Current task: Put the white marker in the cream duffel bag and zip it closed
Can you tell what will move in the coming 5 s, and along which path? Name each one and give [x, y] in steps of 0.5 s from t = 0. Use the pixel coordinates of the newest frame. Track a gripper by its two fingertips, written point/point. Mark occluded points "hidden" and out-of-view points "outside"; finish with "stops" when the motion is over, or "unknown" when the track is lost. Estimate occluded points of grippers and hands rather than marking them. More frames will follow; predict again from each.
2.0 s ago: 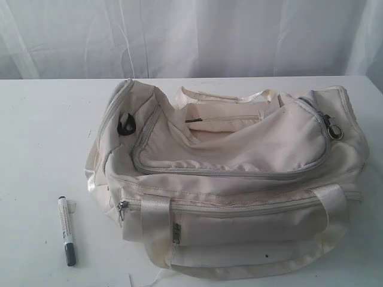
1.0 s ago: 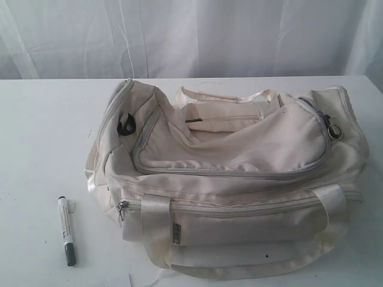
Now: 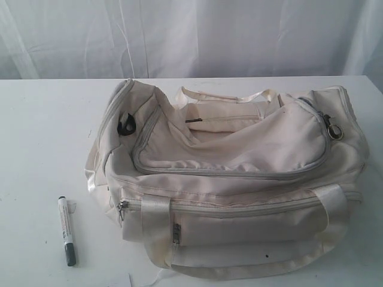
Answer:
robot's left gripper: outside outside [106, 70]/[107, 71] [232, 118]/[240, 128] [286, 82]/[308, 105] [330, 78]/[353, 102] [328, 86]/[350, 110] [326, 85]/[347, 107] [323, 81]/[343, 101] [336, 83]/[356, 104] [352, 99]/[355, 102]
robot's right gripper: outside outside outside outside [368, 118]/outside [347, 113]/[372, 112] [340, 118]/[343, 118] [340, 95]/[342, 96] [335, 85]/[338, 86] [332, 84]/[335, 84] [333, 82]/[335, 82]

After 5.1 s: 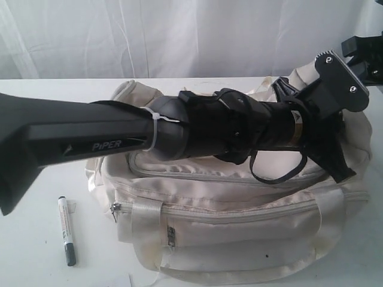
cream duffel bag: [230, 175] [230, 175] [231, 177] [233, 184] [235, 193] [236, 193] [236, 193] [236, 193] [235, 192] [234, 190] [234, 187]
robot's left gripper: [351, 97]/[354, 100] [312, 113]/[314, 116] [351, 128]/[355, 133] [330, 166]/[334, 171] [353, 190]/[357, 196] [338, 167]/[342, 172] [338, 166]/[341, 172] [333, 161]/[336, 166] [335, 163]/[338, 168] [346, 176]/[349, 182] [361, 169]/[365, 175]
robot's right gripper: [333, 81]/[335, 82] [333, 81]/[335, 81] [331, 86]/[333, 87] [319, 97]/[322, 98] [315, 70]/[339, 70] [297, 106]/[323, 103] [293, 137]/[319, 132] [299, 154]/[308, 152] [305, 143]/[305, 142] [306, 133]/[306, 133] [316, 108]/[316, 108]

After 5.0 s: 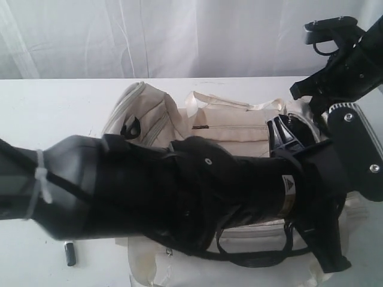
cream duffel bag: [234, 187] [236, 188] [241, 193] [241, 193] [241, 193] [240, 192] [240, 192] [239, 190] [238, 188] stops
robot's left gripper: [361, 169]/[365, 175] [372, 139]/[376, 146] [335, 159]/[339, 165] [319, 140]/[322, 146] [317, 137]/[320, 143] [315, 135]/[319, 141] [313, 133]/[317, 139] [314, 134]/[318, 140] [321, 152]/[325, 158] [263, 150]/[266, 156] [211, 146]/[214, 151]
robot's right gripper: [316, 108]/[316, 108] [329, 103]/[330, 103] [343, 93]/[343, 93] [317, 91]/[342, 91] [291, 125]/[323, 124] [283, 159]/[315, 156] [298, 157]/[307, 156] [304, 131]/[306, 131] [309, 117]/[311, 117] [323, 111]/[325, 111] [323, 107]/[325, 106]

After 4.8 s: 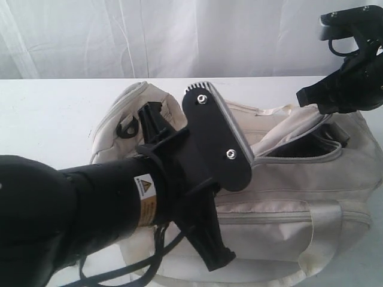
robot's left gripper: [236, 146]/[240, 152] [180, 141]/[184, 146] [167, 138]/[171, 142] [166, 139]/[170, 143] [166, 139]/[170, 143] [166, 139]/[170, 143] [161, 138]/[165, 142] [163, 132]/[167, 136] [151, 108]/[155, 112] [120, 93]/[125, 97] [92, 82]/[97, 86]
robot's right gripper: [324, 109]/[326, 108] [324, 105]/[326, 104] [323, 104]/[325, 104] [321, 109]/[329, 108] [324, 92]/[351, 79] [284, 106]/[300, 82] [229, 194]/[235, 150] [212, 184]/[213, 180] [228, 185]/[229, 182] [222, 180]/[223, 177] [223, 169]/[224, 166]

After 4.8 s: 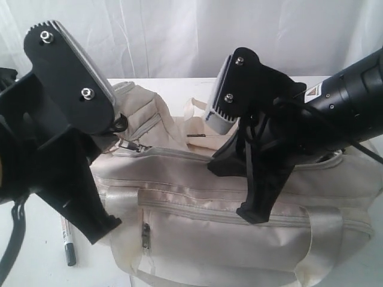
cream duffel bag: [232, 191] [231, 190] [230, 190] [213, 189] [200, 188] [200, 188] [200, 188] [200, 188] [198, 186] [197, 183] [196, 183]
robot's left gripper: [103, 90]/[108, 94] [89, 77]/[94, 80] [100, 100]/[105, 103] [79, 99]/[84, 101] [89, 98]/[93, 101] [88, 97]/[93, 100] [89, 93]/[93, 96] [100, 126]/[102, 130] [84, 115]/[87, 119] [74, 104]/[77, 109] [67, 111]/[70, 115]
robot's right gripper: [222, 173]/[223, 170] [222, 164]/[223, 161] [227, 165]/[228, 163] [213, 167]/[224, 139] [171, 160]/[184, 125] [141, 173]/[153, 139] [148, 162]/[149, 159] [148, 161]/[149, 160] [147, 160]/[148, 159] [148, 148]/[148, 147] [147, 143]/[148, 142]

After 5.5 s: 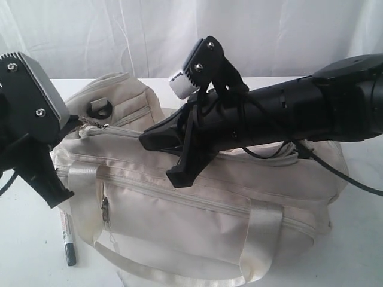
cream duffel bag: [196, 182] [198, 183] [199, 185] [199, 189] [198, 190] stops
robot's left gripper: [70, 101]/[73, 105] [26, 79]/[52, 97] [53, 78]/[74, 95] [89, 94]/[105, 116] [105, 130]/[117, 154] [107, 134]/[119, 159] [108, 135]/[120, 160] [110, 138]/[121, 163] [117, 150]/[126, 179] stops
robot's right gripper: [147, 143]/[148, 142] [151, 147]/[152, 146] [148, 148]/[149, 147] [182, 161]/[193, 132] [213, 200]/[217, 168] [199, 226]/[201, 191] [178, 255]/[180, 219] [186, 225]/[186, 216] [186, 196]/[186, 195] [193, 232]/[197, 202] [195, 244]/[196, 214]

